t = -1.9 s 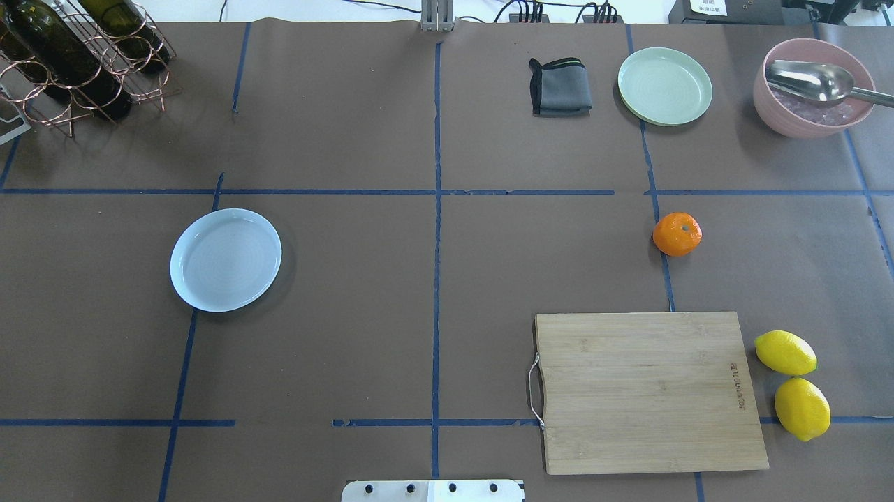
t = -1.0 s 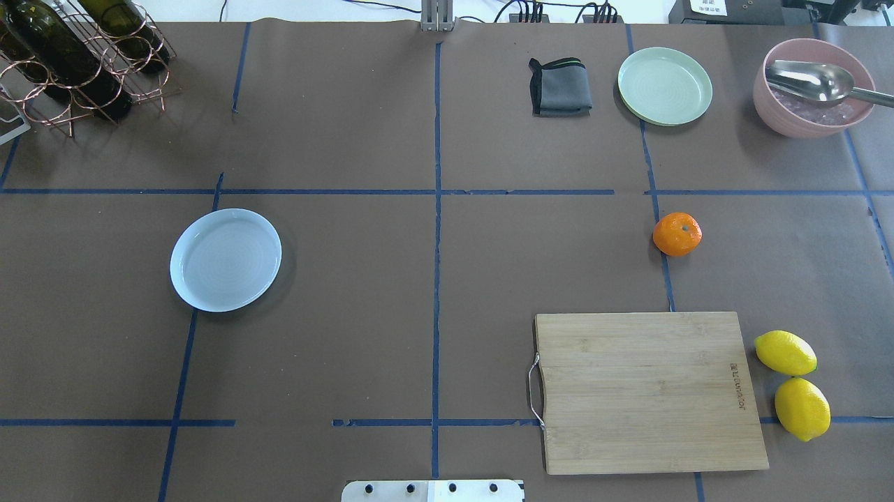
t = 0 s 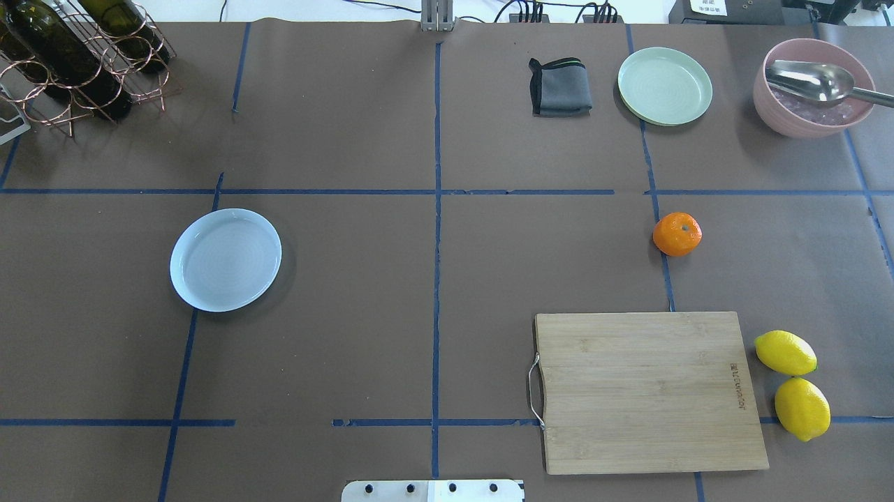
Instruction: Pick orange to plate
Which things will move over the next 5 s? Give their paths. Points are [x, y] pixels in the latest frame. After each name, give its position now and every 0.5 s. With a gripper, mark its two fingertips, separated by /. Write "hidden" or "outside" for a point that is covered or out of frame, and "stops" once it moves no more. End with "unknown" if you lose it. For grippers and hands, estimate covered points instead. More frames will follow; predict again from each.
light blue plate: [226, 259] [226, 259] [226, 259] [226, 259] [226, 259] [230, 256] [240, 248] [280, 228] [399, 218] [438, 230] [444, 236]
robot's left gripper: outside outside outside/[23, 215] [91, 241]/[132, 236] [153, 250]/[187, 242] [169, 251]/[196, 245] [191, 250]/[194, 249] [228, 233]/[229, 232] [351, 223]/[353, 222] [392, 241]/[393, 241] [379, 247]/[405, 238]

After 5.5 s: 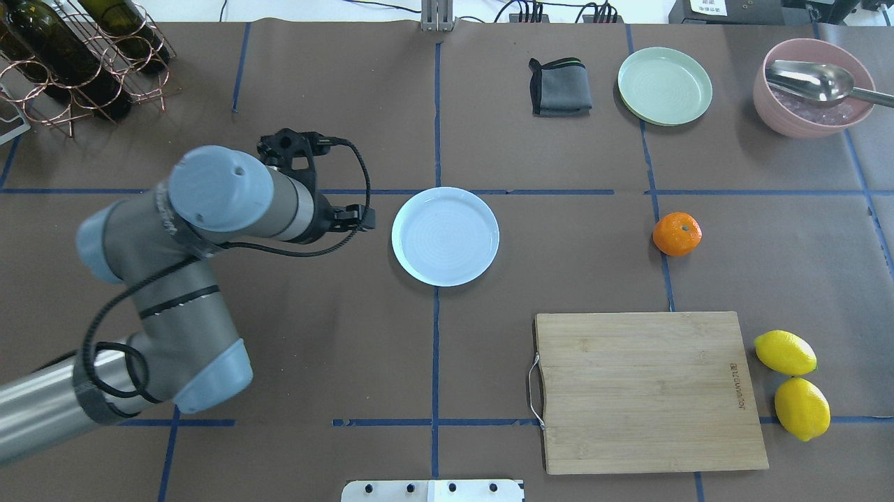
orange: [677, 234] [677, 234] [677, 234] [677, 234] [677, 234] [677, 234] [677, 234] [677, 234] [677, 234] [662, 228] [574, 214]
robot's left gripper: [308, 225]/[361, 223] [135, 142]/[197, 159] outside outside outside outside stops
robot's right gripper: outside outside outside [856, 134]/outside [716, 164]/[764, 147] [659, 202]/[707, 187] [655, 221]/[702, 205] [654, 232]/[701, 215] [652, 241]/[698, 223] [645, 238]/[682, 224] [556, 218]/[594, 207]

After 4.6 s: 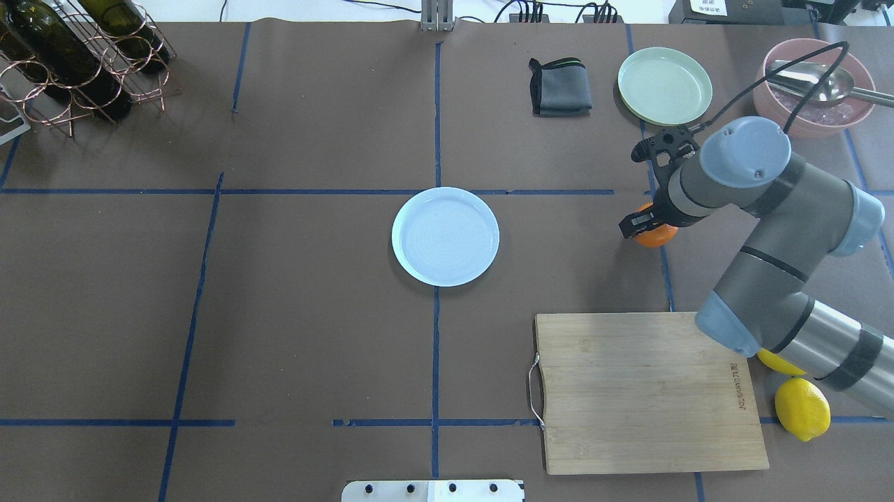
orange: [654, 224] [545, 210] [461, 210] [435, 220] [437, 224] stops
robot's right gripper: [631, 233]/[667, 219] [522, 213]/[563, 204] [426, 206]/[467, 201] [418, 224]/[457, 218] [417, 233]/[463, 226] [425, 200]/[475, 191] [548, 122]/[600, 107] [748, 99]/[799, 76] outside outside outside

